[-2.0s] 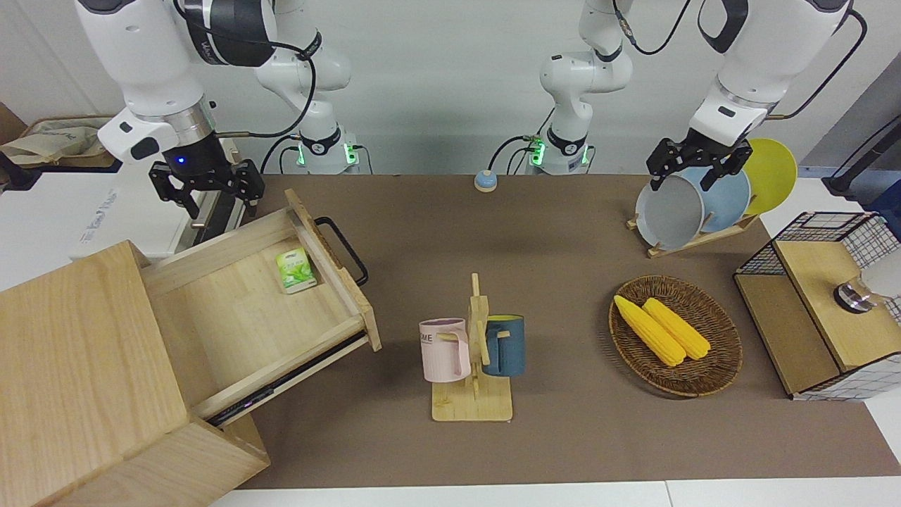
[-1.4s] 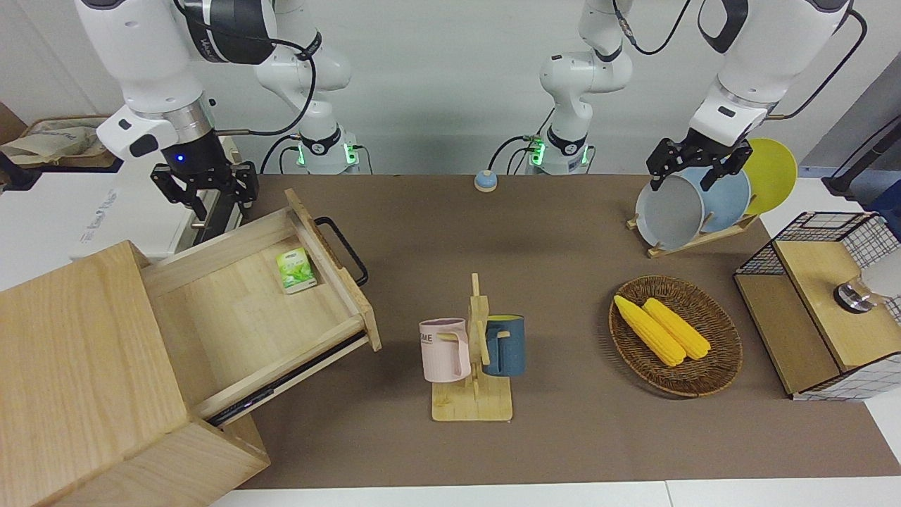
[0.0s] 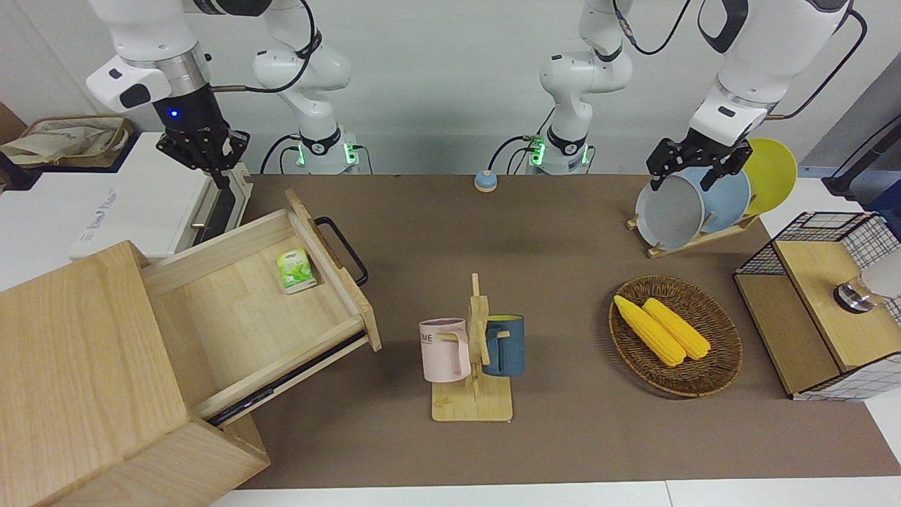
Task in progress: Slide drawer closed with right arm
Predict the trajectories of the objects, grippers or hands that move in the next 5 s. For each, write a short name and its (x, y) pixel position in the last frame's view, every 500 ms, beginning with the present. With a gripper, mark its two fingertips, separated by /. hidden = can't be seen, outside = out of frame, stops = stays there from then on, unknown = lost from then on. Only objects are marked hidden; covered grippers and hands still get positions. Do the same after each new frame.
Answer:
wooden drawer with black handle: (256, 306) (256, 306) (256, 306) (256, 306) (256, 306) (256, 306) (256, 306) (256, 306) (241, 313) (225, 322) (206, 332)
small green packet: (296, 270) (296, 270) (296, 270) (296, 270) (296, 270) (296, 270) (296, 270) (296, 270) (280, 278) (263, 286) (244, 295)
robot's right gripper: (225, 184)/(225, 184) (280, 177)/(280, 177) (326, 173)/(326, 173) (369, 194)/(369, 194) (387, 218)/(387, 218) (395, 234)/(396, 235) (390, 246)/(390, 246) (375, 266)/(375, 266) (368, 275)/(368, 275) (344, 285)/(344, 285) (324, 293)/(324, 293)

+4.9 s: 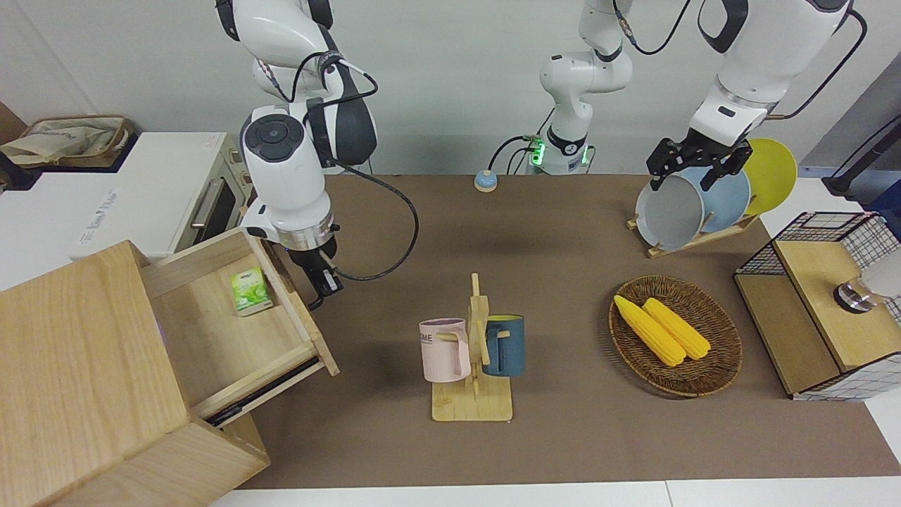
wooden drawer with black handle: (213, 328) (187, 341) (159, 356) (131, 371) (115, 380) stops
small green packet: (251, 292) (225, 304) (196, 317) hidden hidden hidden hidden hidden hidden hidden hidden
robot's right gripper: (328, 291)/(328, 291) (305, 297)/(306, 298) (278, 306)/(278, 307) (249, 320)/(250, 321) (234, 323)/(234, 323) (230, 324)/(230, 324) (230, 324)/(230, 324) (265, 319)/(265, 319) (320, 263)/(321, 264) (308, 213)/(308, 213) (277, 189)/(278, 189)

